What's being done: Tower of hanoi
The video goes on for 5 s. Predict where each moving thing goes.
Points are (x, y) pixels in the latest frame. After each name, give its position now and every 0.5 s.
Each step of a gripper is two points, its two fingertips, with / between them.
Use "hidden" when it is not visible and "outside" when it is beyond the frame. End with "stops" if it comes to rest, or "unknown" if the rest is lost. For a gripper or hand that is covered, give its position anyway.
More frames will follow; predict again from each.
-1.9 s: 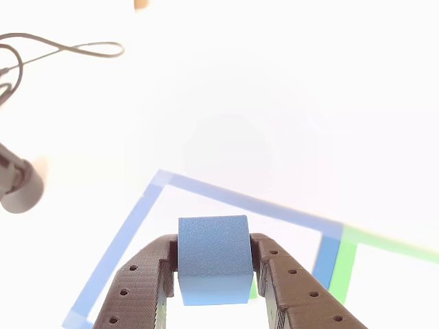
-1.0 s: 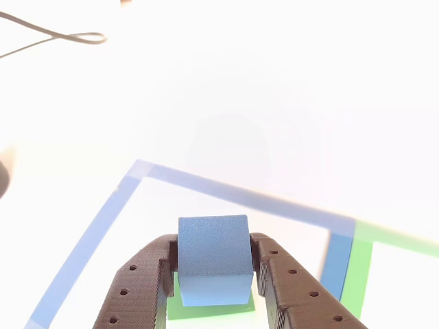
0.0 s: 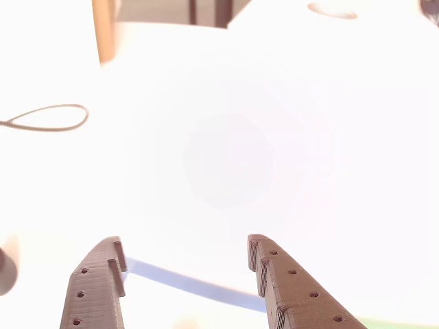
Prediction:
orange block: hidden (374, 197) (277, 205) (180, 213) (101, 229) (100, 265) (130, 261) (161, 283) (185, 263) (187, 257) (189, 252)
robot gripper: (115, 239)/(253, 236) (214, 239)/(252, 236) (140, 246)/(253, 236) (66, 253)/(253, 236) (5, 260)/(253, 236) (0, 264)/(253, 236) (0, 264)/(252, 235) (5, 262)/(252, 235) (38, 249)/(253, 235) (80, 243)/(256, 235) (114, 237)/(259, 235)

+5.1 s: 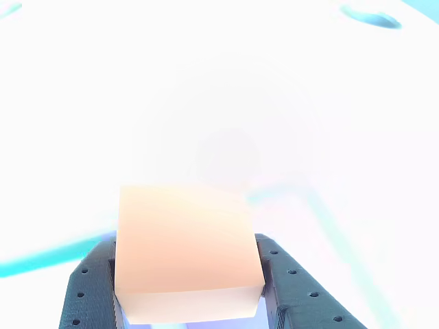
orange block: (189, 252) (189, 252) (189, 252) (189, 251) (189, 251) (189, 251) (189, 251) (189, 251) (186, 256) (205, 254) (238, 247)
green block: hidden hidden (45, 187) (30, 205) (15, 224) (0, 242) hidden hidden hidden hidden hidden
robot gripper: (114, 238)/(259, 236) (114, 238)/(259, 236) (114, 239)/(259, 236) (114, 238)/(259, 236) (114, 238)/(259, 236) (114, 238)/(259, 236) (113, 237)/(259, 235) (113, 237)/(259, 235) (111, 237)/(256, 235) (134, 238)/(254, 235) (174, 238)/(253, 236)

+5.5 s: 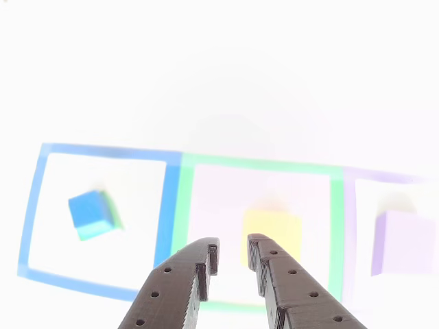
small blue cube: (91, 215) (209, 95) (203, 117) (158, 215) (140, 255) (143, 263) (165, 264) (171, 245) (195, 236) (214, 235) (214, 235)
orange block: (272, 239) (338, 152) (347, 178) (361, 279) (380, 320) (414, 328) (434, 328) (438, 325) (438, 323) (438, 327) hidden
green block: (98, 216) (207, 99) (201, 121) (159, 225) (141, 268) (145, 281) (166, 286) (172, 270) (181, 266) (194, 285) (191, 319)
robot gripper: (214, 239)/(252, 236) (214, 239)/(252, 236) (106, 239)/(252, 236) (46, 249)/(252, 235) (33, 251)/(252, 235) (32, 251)/(252, 235) (51, 246)/(252, 235) (111, 238)/(252, 235) (153, 236)/(253, 235) (172, 236)/(256, 235) (172, 237)/(256, 236)

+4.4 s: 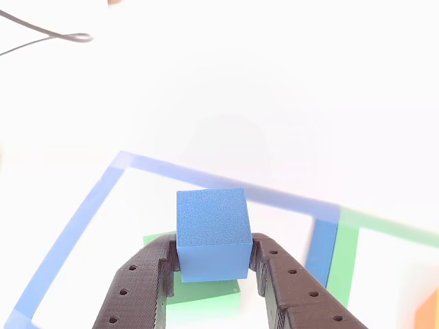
small blue cube: (214, 235) (214, 235) (214, 235) (214, 235) (214, 235) (214, 235) (214, 235) (214, 235) (209, 232) (203, 235) (218, 285)
orange block: (438, 327) hidden hidden (176, 202) (134, 204) (63, 251) (13, 307) (0, 325) (0, 320) (0, 318) (20, 327)
green block: (191, 274) (202, 328) (145, 282) (87, 237) (29, 233) hidden hidden hidden hidden hidden hidden
robot gripper: (172, 236)/(256, 235) (172, 236)/(256, 236) (172, 237)/(256, 236) (172, 237)/(256, 236) (172, 237)/(256, 236) (172, 236)/(256, 236) (172, 236)/(256, 236) (172, 236)/(256, 235) (162, 235)/(254, 235) (108, 237)/(252, 235) (110, 238)/(252, 236)

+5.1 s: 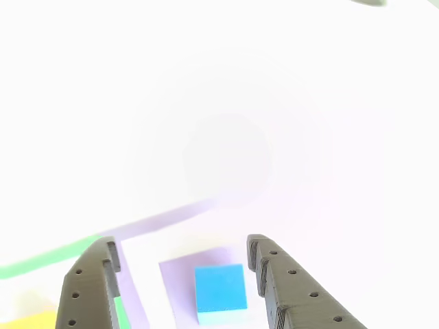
small blue cube: (221, 295) (306, 137) (411, 178) (438, 242) hidden hidden hidden hidden hidden hidden hidden
orange block: (24, 328) (171, 156) (301, 146) (329, 230) (362, 305) (413, 319) (434, 325) (438, 318) (438, 326) hidden (416, 321)
green block: hidden (40, 174) (163, 110) (162, 187) (127, 259) (144, 264) (149, 270) (160, 249) (190, 250) (202, 258) (202, 258)
robot gripper: (110, 239)/(252, 236) (213, 240)/(252, 236) (213, 239)/(252, 236) (65, 244)/(252, 236) (22, 254)/(252, 235) (23, 254)/(252, 235) (25, 253)/(252, 235) (38, 250)/(252, 235) (92, 240)/(253, 235) (145, 236)/(254, 235) (145, 236)/(254, 236)

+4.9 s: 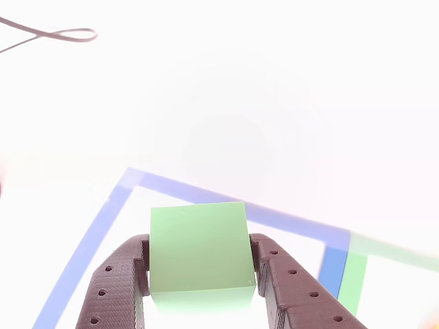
small blue cube: hidden (438, 312) (358, 185) (324, 170) (364, 231) (410, 239) (427, 242) (438, 241) (437, 233) (436, 221) (417, 295)
orange block: (438, 328) (329, 291) (246, 178) (198, 182) (174, 258) (193, 276) (201, 279) (206, 279) (197, 276) (182, 269) (210, 326)
green block: (202, 258) (202, 258) (202, 258) (202, 258) (202, 258) (202, 258) (202, 258) (202, 258) (195, 257) (183, 249) (214, 319)
robot gripper: (145, 236)/(254, 236) (145, 236)/(254, 236) (145, 237)/(254, 236) (145, 236)/(254, 236) (145, 236)/(254, 235) (145, 236)/(254, 235) (145, 236)/(254, 235) (145, 236)/(254, 235) (128, 237)/(254, 235) (63, 243)/(252, 235) (95, 239)/(252, 235)

